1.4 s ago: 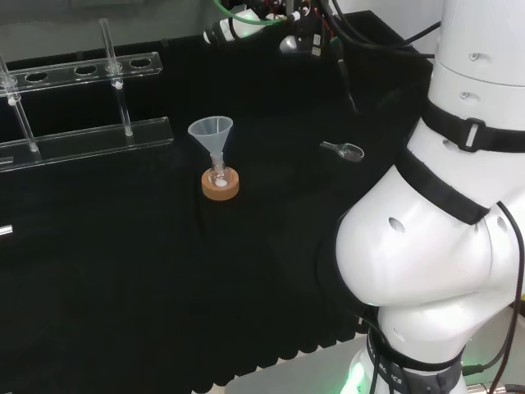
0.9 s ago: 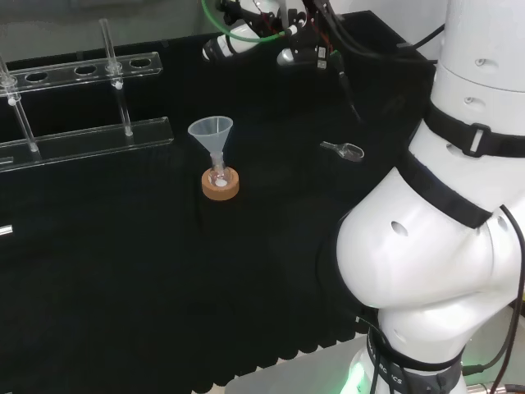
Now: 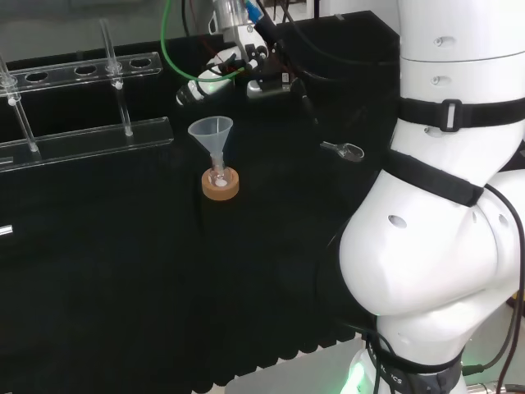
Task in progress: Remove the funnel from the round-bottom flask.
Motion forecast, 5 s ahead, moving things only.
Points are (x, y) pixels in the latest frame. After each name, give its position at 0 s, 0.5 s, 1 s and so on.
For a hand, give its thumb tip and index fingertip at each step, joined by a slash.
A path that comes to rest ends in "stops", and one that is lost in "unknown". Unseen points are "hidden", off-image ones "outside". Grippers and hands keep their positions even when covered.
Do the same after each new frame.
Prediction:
five-fingered robot hand: (179, 99)/(251, 92) (174, 127)/(248, 117) (174, 146)/(242, 131) (174, 152)/(237, 135) (175, 141)/(236, 125) (180, 138)/(242, 123) (196, 129)/(259, 121) (212, 121)/(276, 118) (205, 131)/(269, 126) (198, 142)/(261, 133) (195, 150)/(255, 140)

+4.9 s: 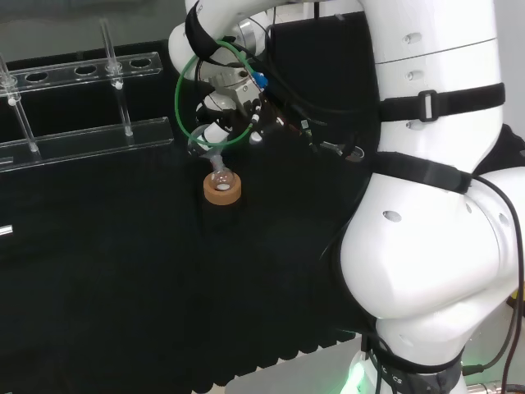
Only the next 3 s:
translucent plastic funnel: (210, 145) (219, 141) (229, 137) (231, 120) (228, 102) (213, 53) (203, 20)
five-fingered robot hand: (193, 150)/(254, 140) (202, 148)/(255, 141) (211, 146)/(257, 143) (208, 130)/(258, 135) (205, 112)/(260, 122) (188, 61)/(244, 71) (175, 25)/(232, 34)

